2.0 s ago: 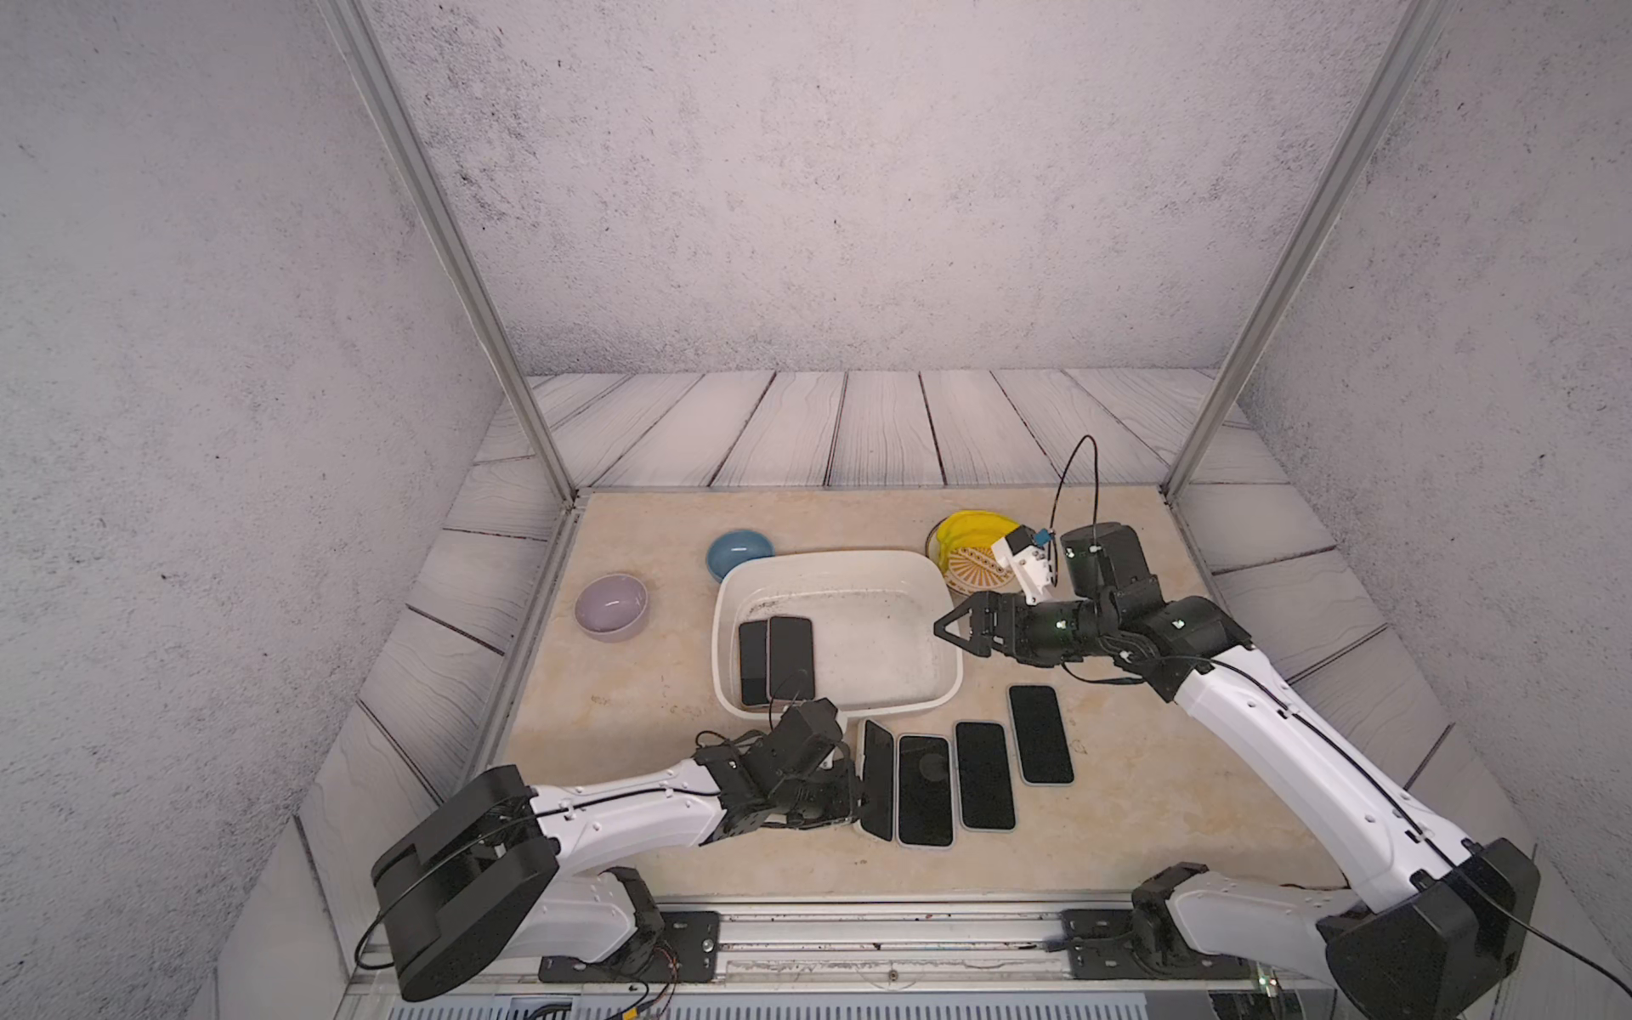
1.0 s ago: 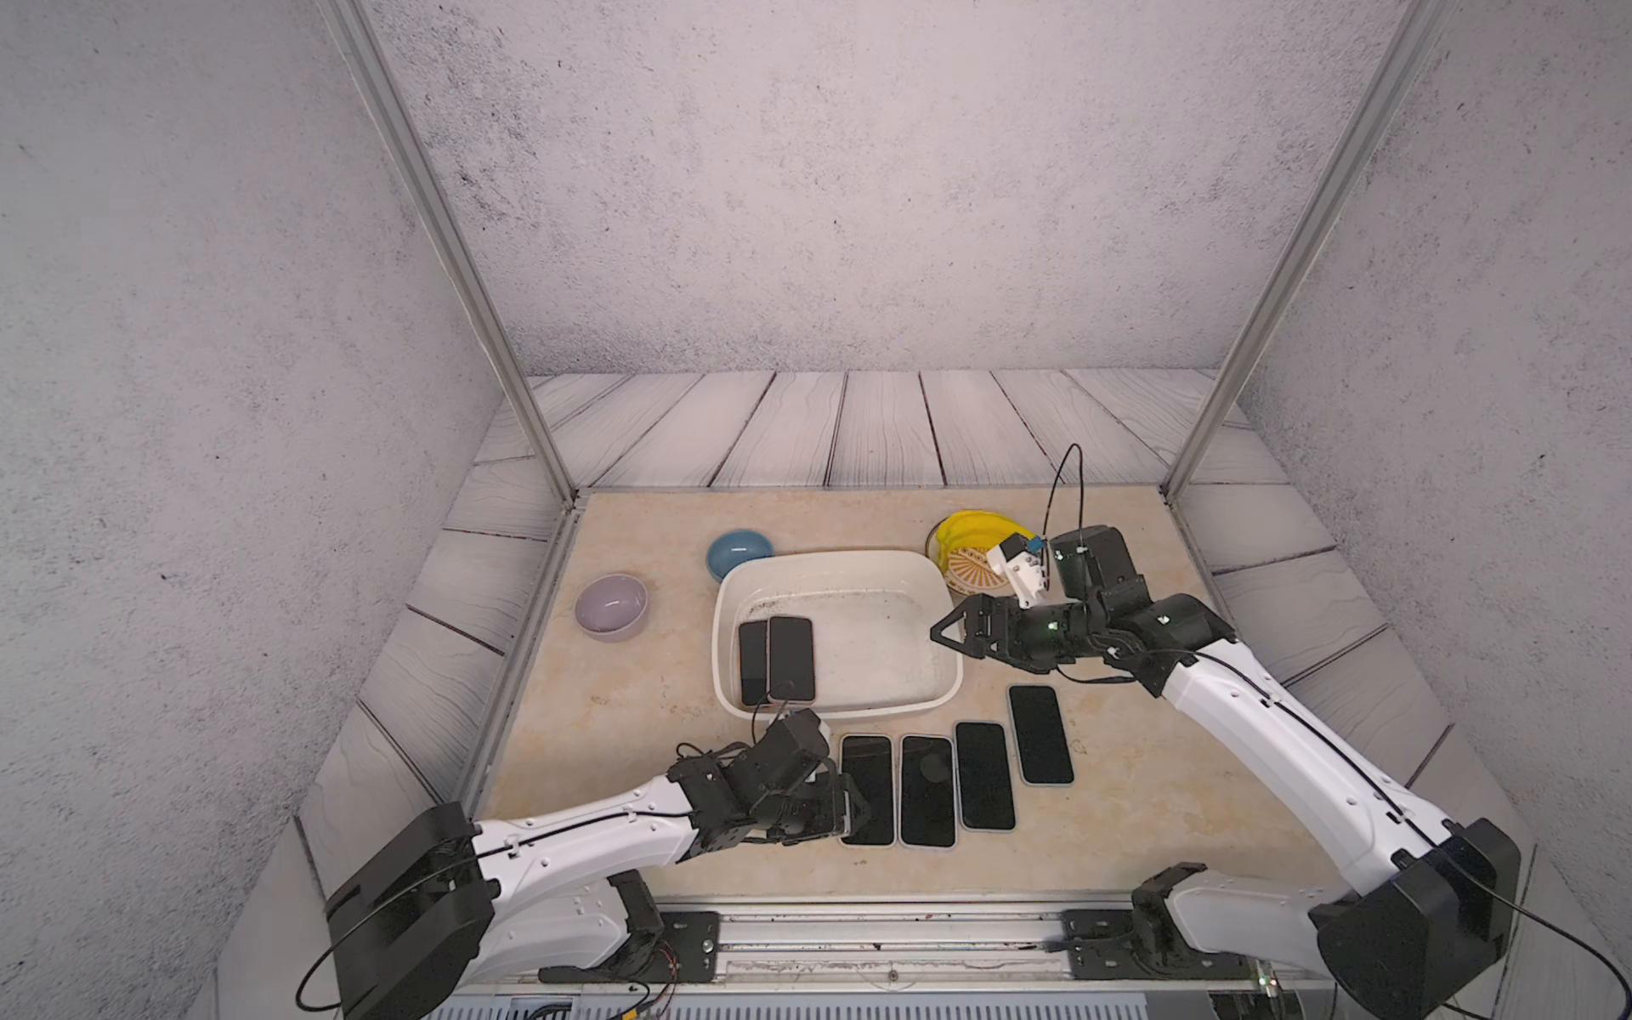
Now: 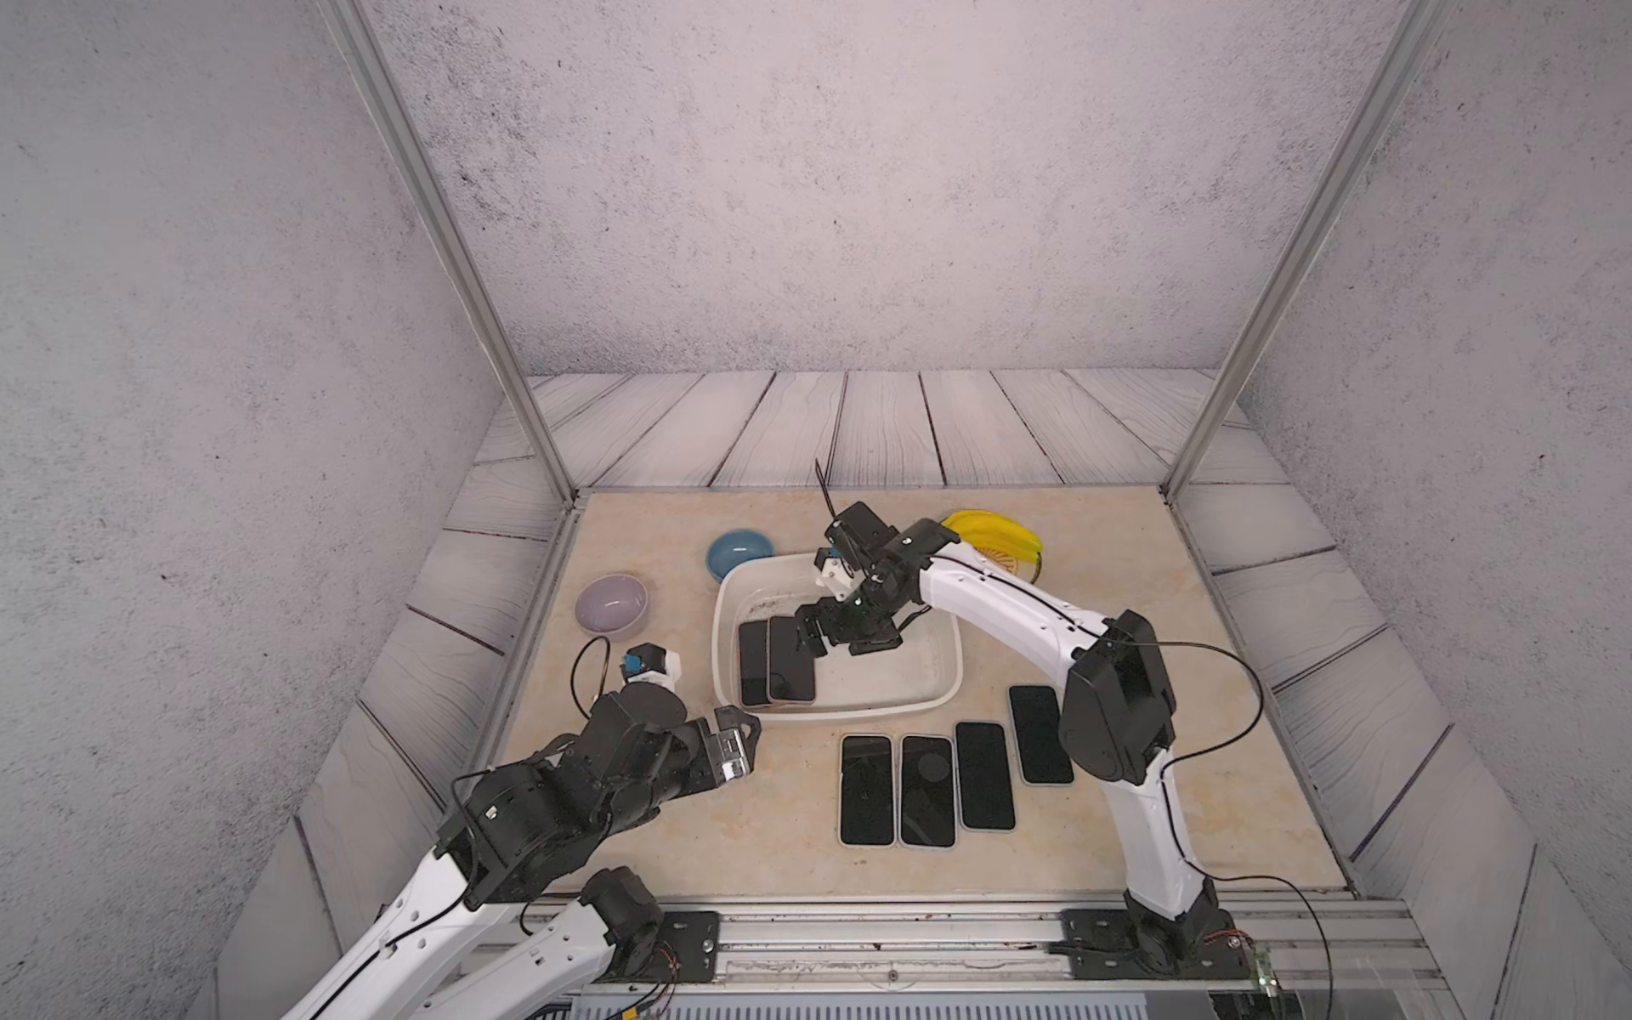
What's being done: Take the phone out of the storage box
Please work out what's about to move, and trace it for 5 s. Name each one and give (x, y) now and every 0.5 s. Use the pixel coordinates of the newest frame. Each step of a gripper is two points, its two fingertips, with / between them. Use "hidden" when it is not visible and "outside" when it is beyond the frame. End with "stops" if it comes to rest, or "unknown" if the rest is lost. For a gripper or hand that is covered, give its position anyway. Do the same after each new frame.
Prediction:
black phone with pink case: (791, 658) (791, 658) (791, 658) (792, 658) (811, 666) (873, 663) (902, 665) (916, 669) (914, 673) (907, 678) (882, 699)
robot's left gripper: (688, 744)/(757, 725) (670, 752)/(741, 736) (667, 761)/(740, 748) (659, 771)/(732, 760) (659, 776)/(732, 765) (732, 751)/(798, 740) (813, 704)/(875, 698) (866, 698)/(919, 698) (889, 688)/(921, 688) (904, 689)/(911, 689) (874, 718)/(881, 717)
robot's right gripper: (795, 657)/(851, 652) (771, 664)/(827, 662) (755, 653)/(811, 651) (756, 653)/(813, 645) (768, 656)/(815, 647) (857, 629)/(904, 636) (879, 627)/(924, 638) (884, 638)/(928, 649) (888, 645)/(931, 655) (889, 654)/(932, 663) (902, 648)/(951, 657)

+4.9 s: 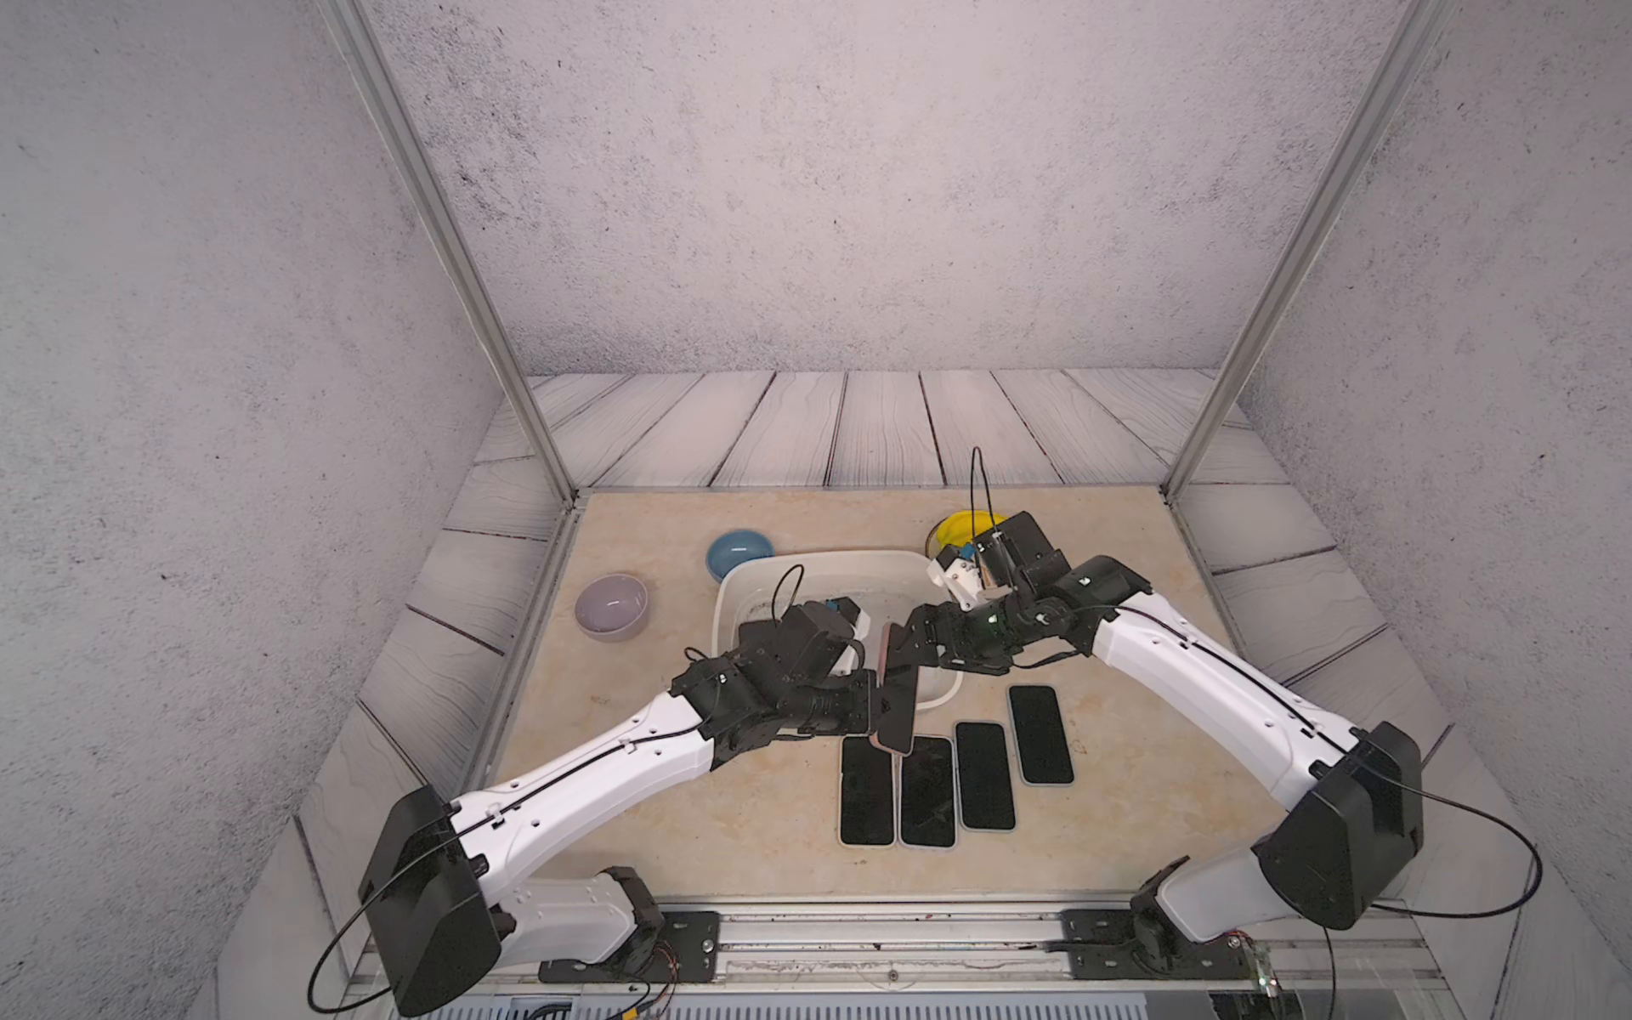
black phone with pink case: (895, 688) (828, 742) (776, 789) (781, 801) (801, 798) stops
robot's left gripper: (887, 706)/(894, 706) (812, 759)/(820, 758) (764, 814)/(772, 812) (772, 822)/(779, 821) (792, 816)/(799, 814) (817, 807)/(824, 806) (786, 819)/(819, 811) (742, 795)/(793, 777) (667, 708)/(740, 684) (652, 712)/(727, 689) (642, 722)/(719, 703)
robot's right gripper: (892, 655)/(941, 663) (925, 622)/(973, 634) (919, 622)/(966, 637) (920, 632)/(967, 648) (922, 635)/(969, 651) (927, 637)/(974, 652) (929, 641)/(975, 657) (924, 638)/(974, 656) (861, 612)/(914, 622) (781, 656)/(837, 649) (748, 655)/(804, 638)

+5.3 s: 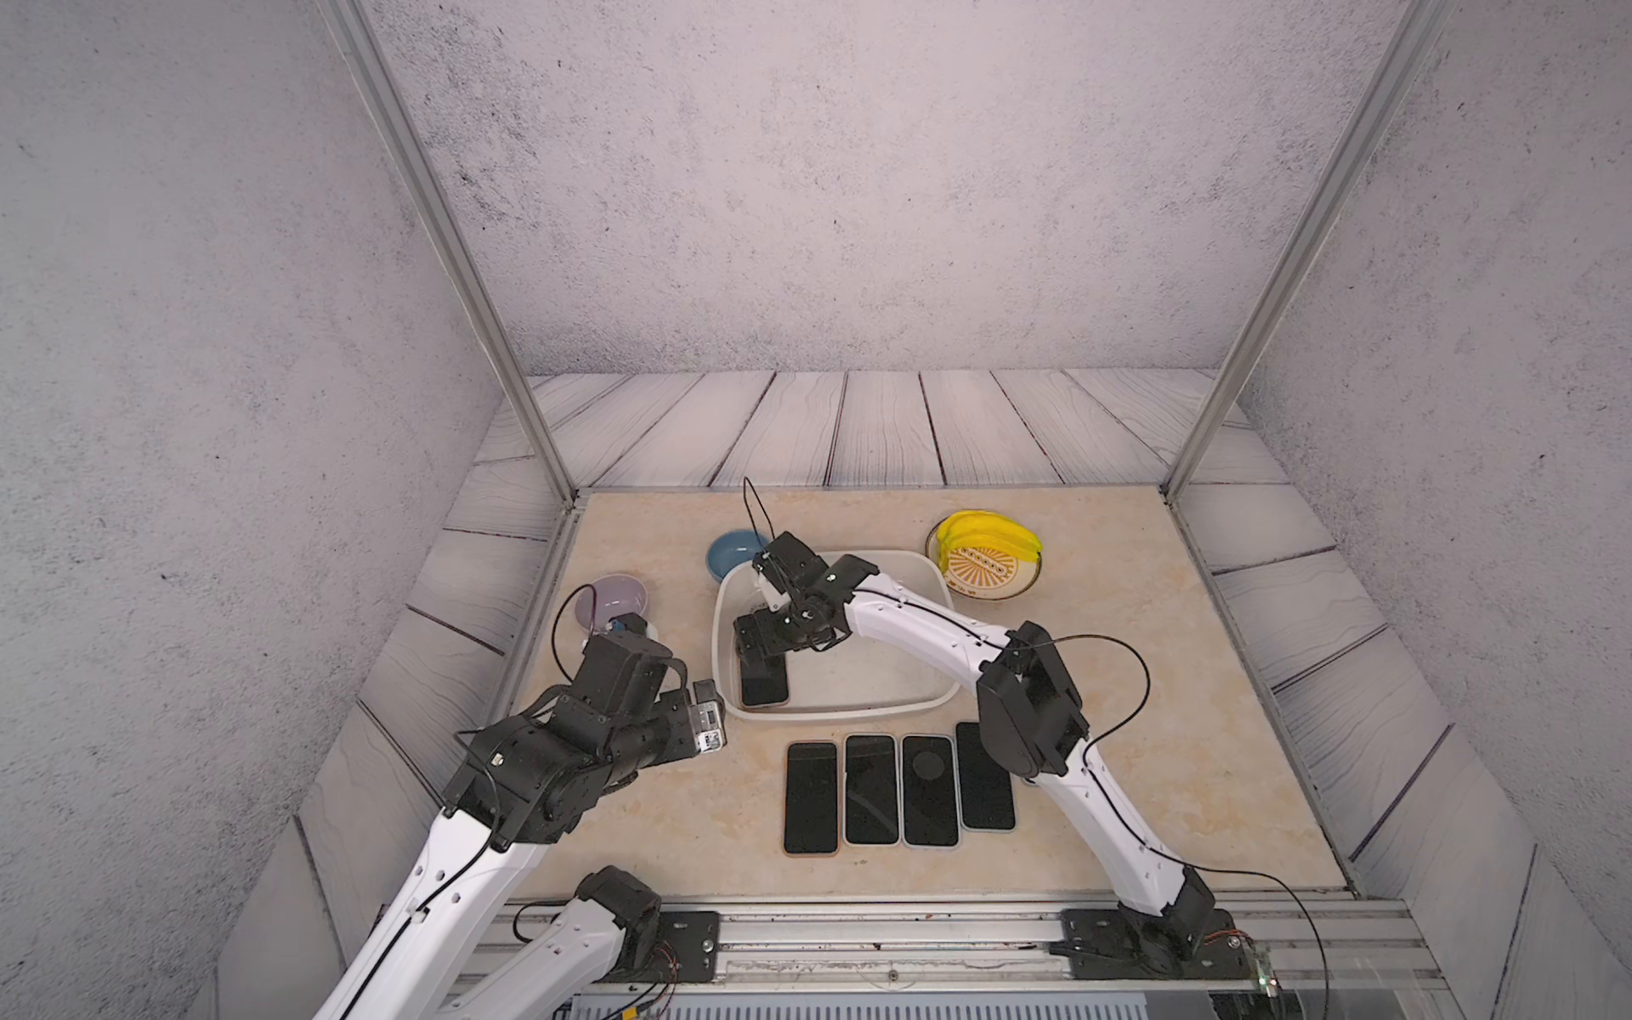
black phone with light case: (762, 660) (764, 660) (765, 660) (765, 660) (765, 660) (764, 660) (776, 660) (816, 656) (867, 648) stops
robot's left gripper: (645, 724)/(721, 706) (645, 723)/(722, 707) (649, 724)/(725, 707) (654, 729)/(729, 712) (651, 729)/(726, 711) (644, 732)/(720, 716) (639, 734)/(717, 721) (645, 736)/(721, 720) (656, 727)/(730, 711) (681, 716)/(753, 700) (747, 698)/(808, 684)
robot's right gripper: (736, 654)/(791, 638) (736, 683)/(787, 655) (770, 675)/(822, 646) (815, 664)/(868, 643) (749, 652)/(804, 632) (731, 658)/(786, 639) (726, 665)/(780, 639) (801, 658)/(852, 634) (831, 645)/(883, 627) (845, 646)/(884, 633) (852, 612)/(890, 605)

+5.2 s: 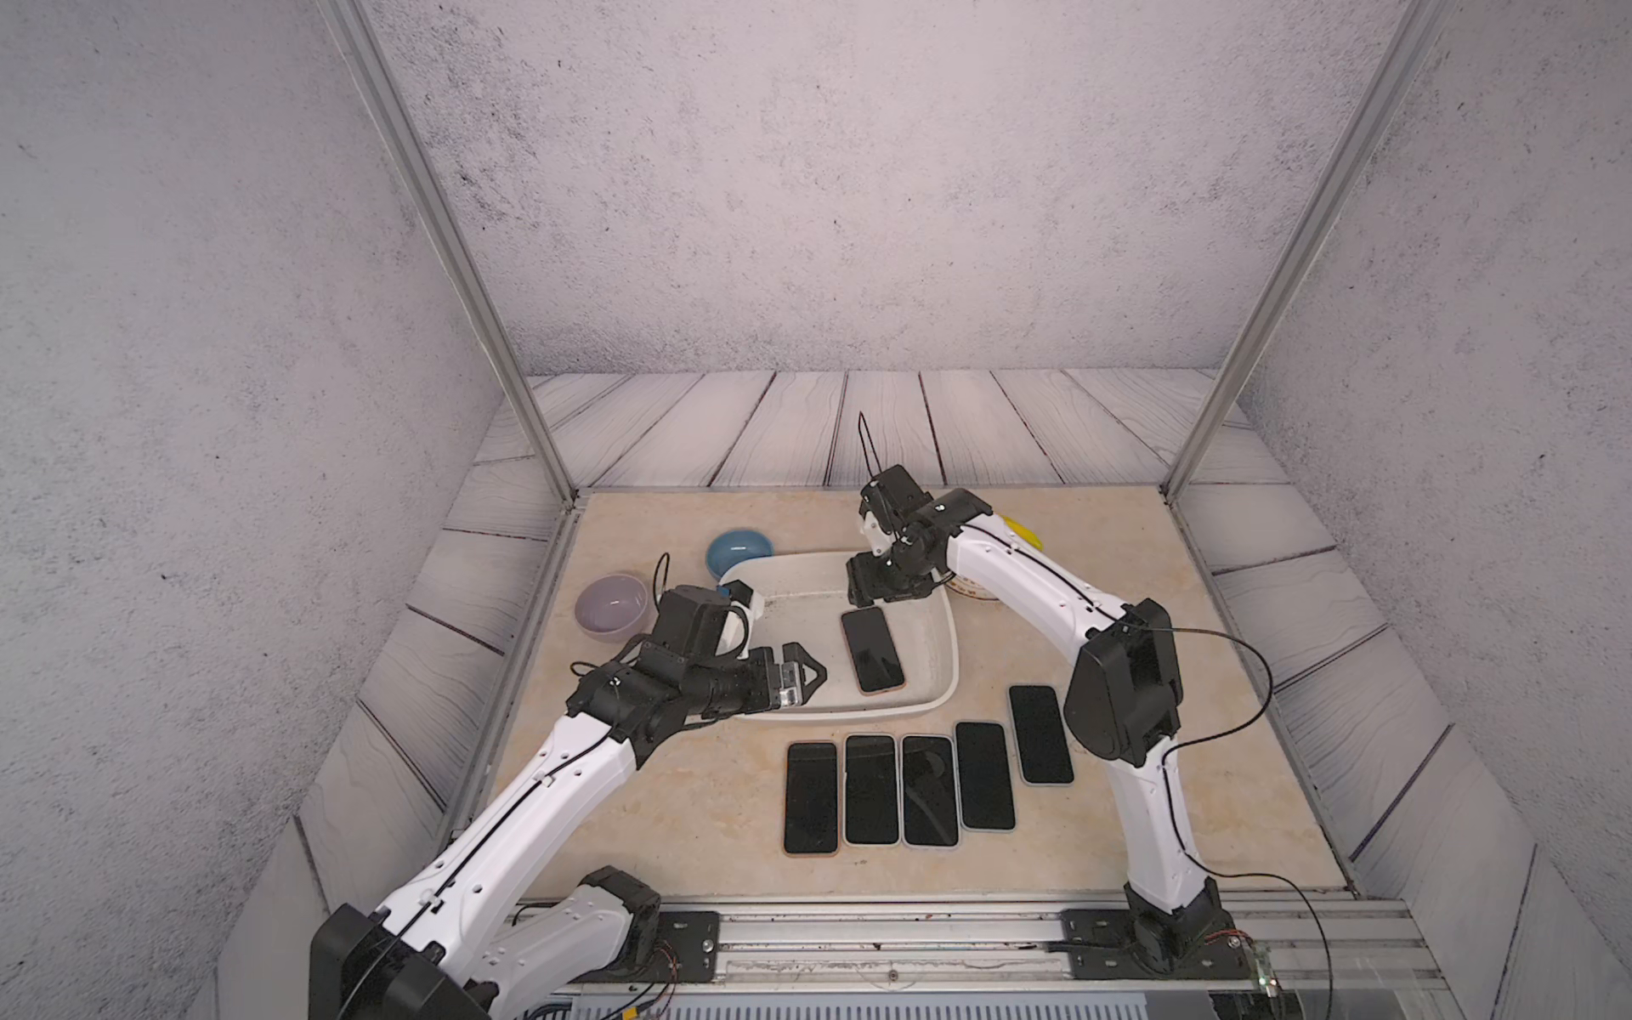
black phone with light case: (872, 648) (872, 648) (872, 648) (874, 648) (871, 625) (866, 594) (858, 604) (846, 621) (788, 684) (738, 778) (745, 790)
robot's left gripper: (768, 685)/(824, 673) (776, 675)/(831, 666) (763, 682)/(818, 672) (754, 692)/(810, 682) (751, 698)/(808, 688) (770, 676)/(822, 669) (808, 650)/(855, 647) (839, 657)/(844, 657) (788, 718)/(794, 717) (730, 835)/(737, 831) (747, 836)/(754, 832)
robot's right gripper: (849, 600)/(887, 594) (852, 642)/(908, 631) (850, 661)/(905, 647) (843, 659)/(894, 643) (848, 658)/(889, 640) (843, 605)/(888, 597) (829, 605)/(875, 608) (819, 610)/(859, 616) (855, 587)/(911, 594) (887, 630)/(943, 637) (908, 633)/(965, 641)

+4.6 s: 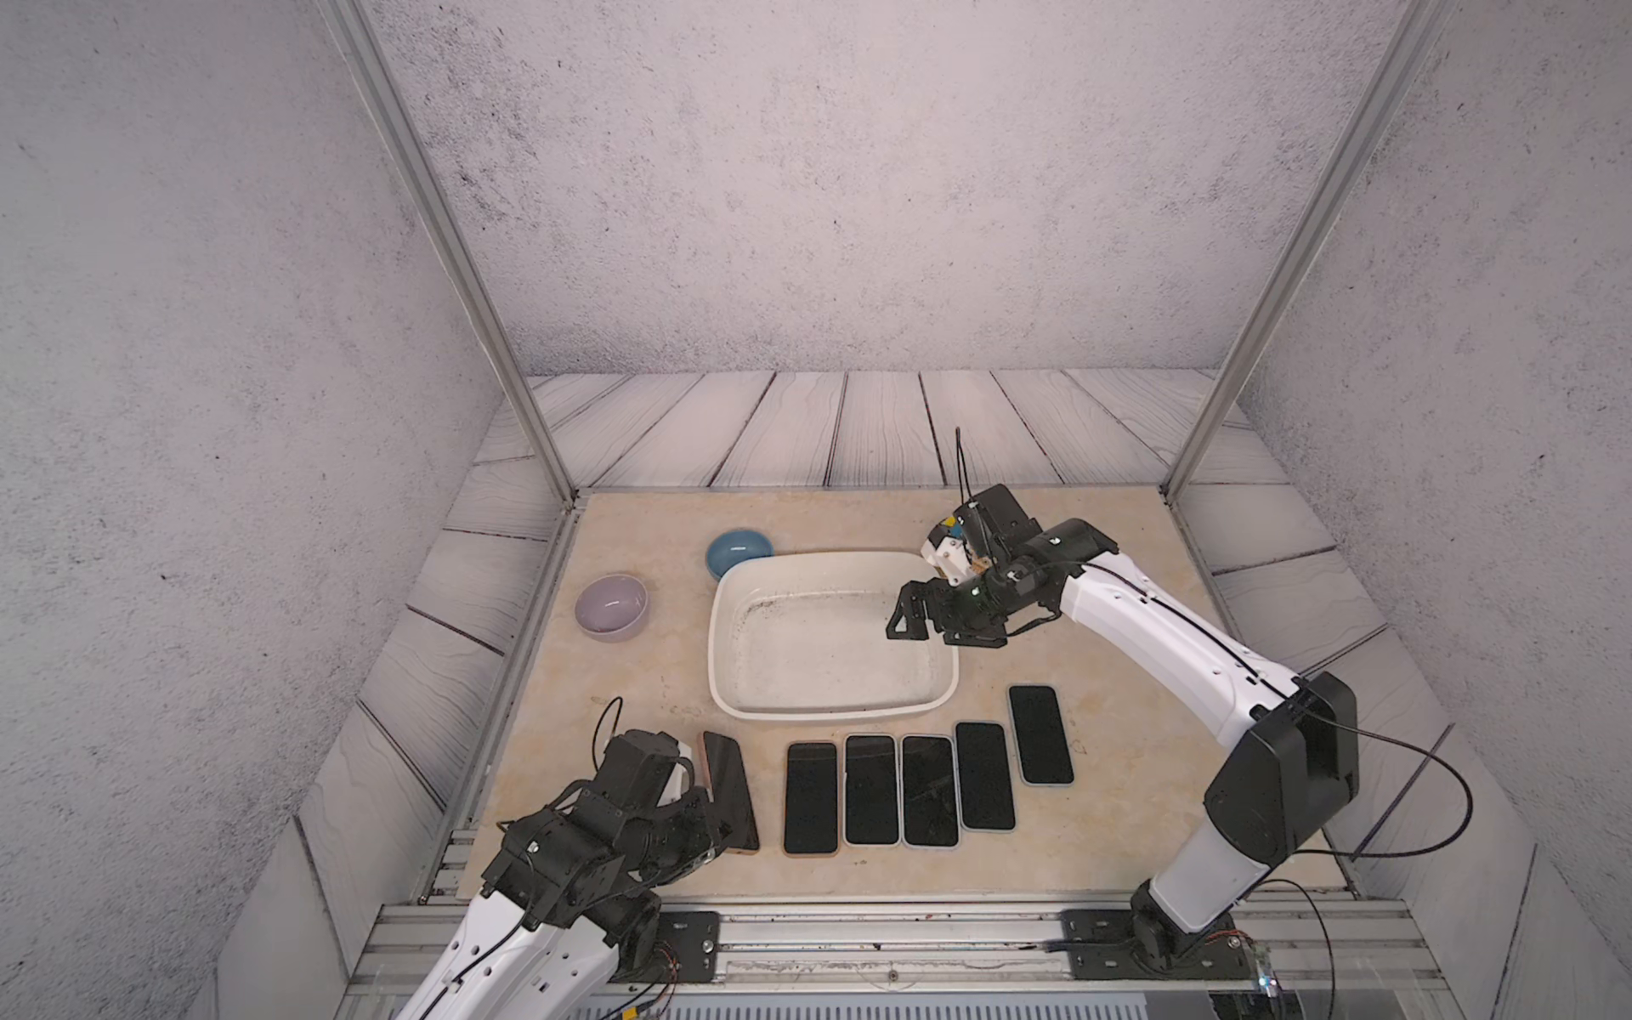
robot's left gripper: (731, 837)/(737, 833) (749, 833)/(755, 829) (714, 842)/(752, 820) (658, 755)/(730, 732) (596, 692)/(667, 668) (587, 678)/(650, 652) (612, 632)/(675, 623) stops
robot's right gripper: (889, 633)/(945, 640) (911, 634)/(968, 643) (952, 632)/(1009, 647) (1003, 598)/(1059, 615) (1070, 641)/(1135, 648) (1076, 633)/(1140, 643) (1071, 622)/(1134, 629) (1065, 620)/(1128, 624) stops

